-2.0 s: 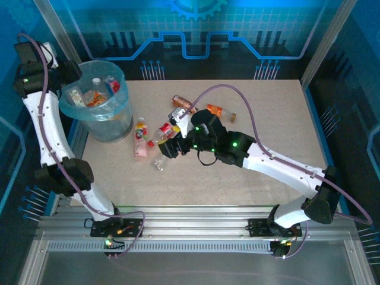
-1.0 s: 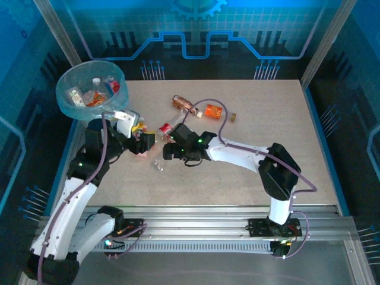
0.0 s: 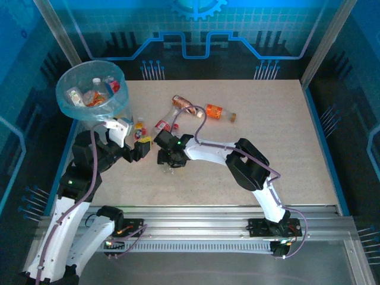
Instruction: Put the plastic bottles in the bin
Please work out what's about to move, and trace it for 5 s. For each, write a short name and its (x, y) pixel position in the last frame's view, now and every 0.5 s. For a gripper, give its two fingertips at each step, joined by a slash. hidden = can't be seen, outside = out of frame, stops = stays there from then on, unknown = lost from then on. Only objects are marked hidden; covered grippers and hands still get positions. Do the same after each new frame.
large clear cola bottle with red cap: (172, 150) (174, 142) (176, 135) (175, 132) (171, 135) (170, 136) (167, 131) (159, 115) (106, 73) (86, 68) (86, 75)
robot's left gripper: (133, 126)/(150, 137) (132, 121)/(149, 131) (142, 106)/(157, 107) (157, 109)/(166, 106) (161, 109)/(166, 107) (162, 106)/(166, 105) (159, 103)/(163, 102) (140, 84)/(146, 83) (76, 43)/(84, 40) (45, 36)/(52, 32) (60, 49)/(67, 46)
robot's right gripper: (163, 160)/(176, 162) (174, 163)/(185, 164) (179, 154)/(190, 151) (172, 154)/(180, 148) (171, 156)/(178, 150) (170, 158)/(177, 151) (171, 154)/(182, 144) (178, 144)/(195, 133) (181, 138)/(199, 127) stops

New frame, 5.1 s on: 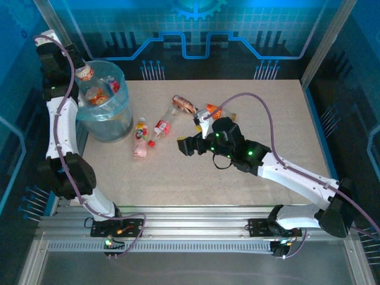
robot's left gripper: (62, 51)/(69, 48) (66, 52)/(73, 49) (64, 53)/(70, 50) (56, 54)/(61, 50) (45, 57)/(49, 51) (42, 71)/(47, 57) (37, 66)/(47, 53) (61, 80)/(71, 70) (65, 83)/(76, 72) (66, 91)/(78, 81) (85, 96)/(98, 88)
robot's right gripper: (180, 139)/(196, 128) (179, 141)/(195, 131) (178, 142)/(194, 132) (177, 142)/(193, 132) (176, 143)/(192, 132) (174, 144)/(189, 133) (169, 148)/(184, 136) (165, 153)/(180, 140) (162, 153)/(177, 140) (161, 155)/(176, 141) (159, 152)/(174, 138)

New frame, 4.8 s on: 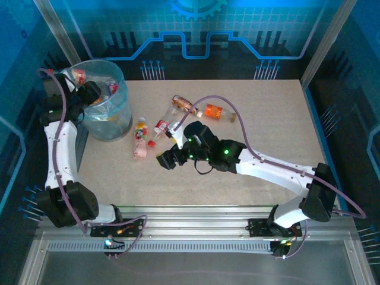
bottle with orange label: (218, 113) (218, 113) (218, 113) (218, 112) (218, 110) (218, 108) (212, 117) (206, 123) (186, 108) (123, 79) (104, 83)
robot's left gripper: (82, 97)/(95, 88) (76, 84)/(91, 76) (115, 84)/(132, 85) (149, 102)/(162, 106) (154, 102)/(167, 106) (157, 102)/(171, 103) (190, 102)/(202, 109) (201, 105)/(206, 110) (183, 94)/(192, 98) (96, 57)/(110, 54) (88, 68)/(102, 65)
robot's right gripper: (159, 156)/(173, 141) (180, 130)/(198, 121) (207, 117)/(223, 107) (212, 113)/(224, 102) (214, 122)/(222, 113) (218, 115)/(225, 108) (208, 125)/(214, 115) (202, 131)/(207, 119) (196, 129)/(209, 108) (197, 121)/(212, 103) (198, 122)/(214, 106)

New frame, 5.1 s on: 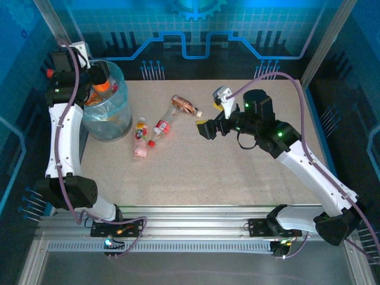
large clear cola bottle with red cap: (84, 77) (83, 78) (82, 79) (81, 81) (77, 83) (74, 86) (74, 87) (74, 87) (74, 85) (77, 80) (80, 75)
bottle with orange label: (103, 86) (106, 86) (109, 85) (111, 85) (109, 87) (107, 90) stops
robot's left gripper: (89, 70)/(103, 67) (95, 86)/(107, 83) (81, 69)/(99, 64) (106, 65)/(113, 64) (106, 90)/(111, 89) (101, 79)/(110, 76) (42, 69)/(56, 59) (29, 90)/(39, 75) (37, 88)/(46, 75) (41, 75)/(47, 67) (48, 56)/(52, 52)
robot's right gripper: (198, 122)/(214, 106) (194, 123)/(210, 108) (194, 123)/(209, 108) (191, 124)/(207, 109) (190, 126)/(205, 112) (185, 129)/(199, 114) (181, 130)/(195, 115) (177, 136)/(189, 120) (176, 139)/(187, 124) (171, 140)/(182, 125) (166, 142)/(177, 128)

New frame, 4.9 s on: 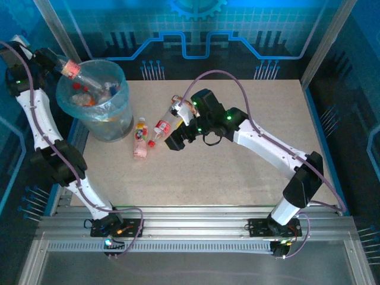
large clear cola bottle with red cap: (78, 75) (81, 71) (78, 67) (92, 75) (95, 77) (98, 79) (97, 85) (100, 90) (103, 93) stops
robot's left gripper: (46, 58)/(50, 54) (53, 39)/(58, 37) (45, 42)/(51, 40) (74, 60)/(79, 59) (75, 61)/(80, 61) (82, 59)/(87, 59) (90, 84)/(95, 84) (84, 87)/(96, 85) (65, 66)/(83, 63) (92, 68)/(111, 68) (142, 99)/(156, 102)
robot's right gripper: (166, 142)/(177, 128) (164, 143)/(175, 130) (164, 144)/(175, 131) (163, 146)/(174, 133) (162, 147)/(173, 135) (162, 148)/(173, 135) (162, 148)/(173, 135) (162, 148)/(173, 136) (165, 148)/(177, 136) (179, 121)/(193, 114) (181, 118)/(195, 109)

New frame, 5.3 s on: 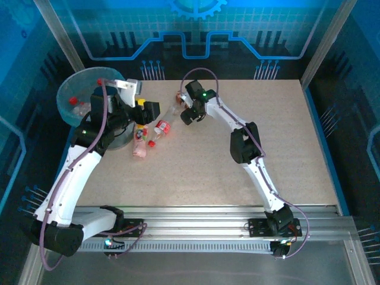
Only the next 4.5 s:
brown bottle with cream cap: (188, 104) (196, 101) (198, 100) (170, 106) (166, 105) (83, 62) (81, 79) (91, 90) stops
robot's left gripper: (145, 101)/(159, 104) (146, 104)/(160, 107) (146, 97)/(162, 98) (163, 100)/(175, 100) (164, 100)/(169, 100) (77, 62)/(89, 57) (61, 84)/(73, 74) (63, 85)/(78, 72) (77, 80)/(95, 71) (94, 80)/(115, 76)
robot's right gripper: (187, 120)/(200, 109) (195, 118)/(199, 116) (203, 118)/(207, 115) (179, 133)/(181, 128) (173, 138)/(178, 123) (152, 119)/(165, 108) (152, 130)/(167, 128) (156, 122)/(174, 122) (155, 118)/(173, 119) (166, 124)/(175, 124)

